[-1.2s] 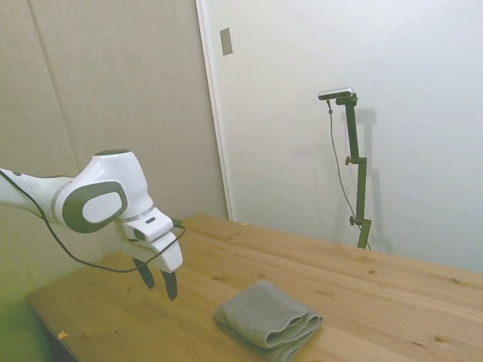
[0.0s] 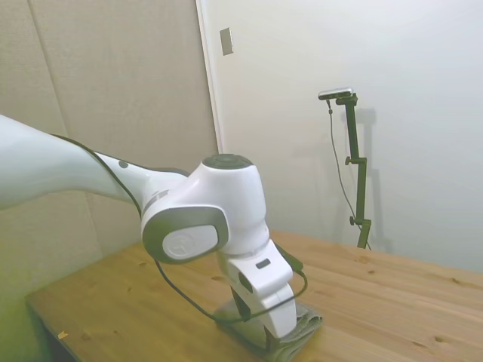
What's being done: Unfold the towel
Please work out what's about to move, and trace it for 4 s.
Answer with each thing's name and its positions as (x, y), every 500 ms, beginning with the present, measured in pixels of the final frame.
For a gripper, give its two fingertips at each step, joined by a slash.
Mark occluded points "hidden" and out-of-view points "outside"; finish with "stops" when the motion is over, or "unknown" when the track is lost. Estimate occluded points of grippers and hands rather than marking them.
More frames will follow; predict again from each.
grey towel: (268, 321) (268, 321) (268, 321) (268, 320) (267, 320) (267, 319) (257, 308) (248, 303) (242, 306)
gripper: (273, 352)/(250, 322) (284, 358)/(259, 324) (282, 354)/(257, 321) (278, 352)/(262, 330) (275, 348)/(267, 338) (265, 307)/(265, 307) (229, 255)/(229, 255) (196, 246)/(196, 246) (179, 260)/(179, 260)

